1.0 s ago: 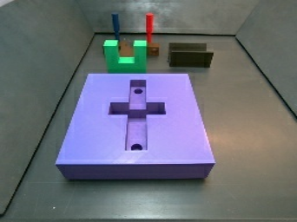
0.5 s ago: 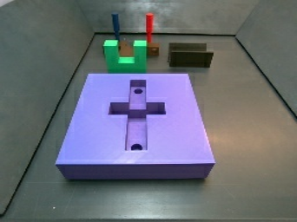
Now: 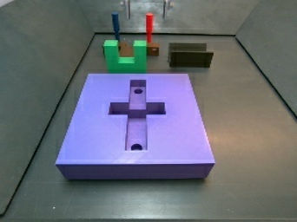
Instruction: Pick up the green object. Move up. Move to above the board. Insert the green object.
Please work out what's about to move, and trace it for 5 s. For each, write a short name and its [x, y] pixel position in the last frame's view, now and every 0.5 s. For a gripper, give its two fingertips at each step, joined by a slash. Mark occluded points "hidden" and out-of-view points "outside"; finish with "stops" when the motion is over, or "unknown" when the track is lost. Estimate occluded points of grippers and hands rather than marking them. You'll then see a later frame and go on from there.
green U-shaped block: [126, 59] [126, 59] [126, 59] [126, 59] [126, 59] [128, 58] [128, 57] [130, 56] [128, 40] [124, 1] hidden
gripper: [163, 18]/[129, 18] [163, 34]/[128, 33] [161, 47]/[127, 45] [159, 55]/[126, 53] [152, 55]/[132, 53] [151, 54]/[136, 54] [152, 52]/[137, 51] [152, 51]/[137, 51] [152, 30]/[136, 30] outside outside

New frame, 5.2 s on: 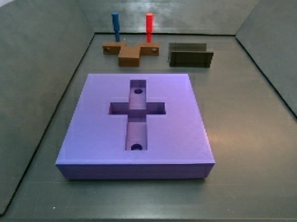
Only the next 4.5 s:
green U-shaped block: hidden hidden [127, 10] [145, 55] [147, 81] [139, 84] [137, 85] [134, 88] [133, 94] [135, 100]
gripper: outside outside outside [185, 47]/[159, 47] [181, 71]/[157, 71] [174, 73]/[150, 74] [171, 74]/[148, 75] [166, 77]/[143, 78] [165, 84]/[143, 84] [165, 96]/[144, 97]

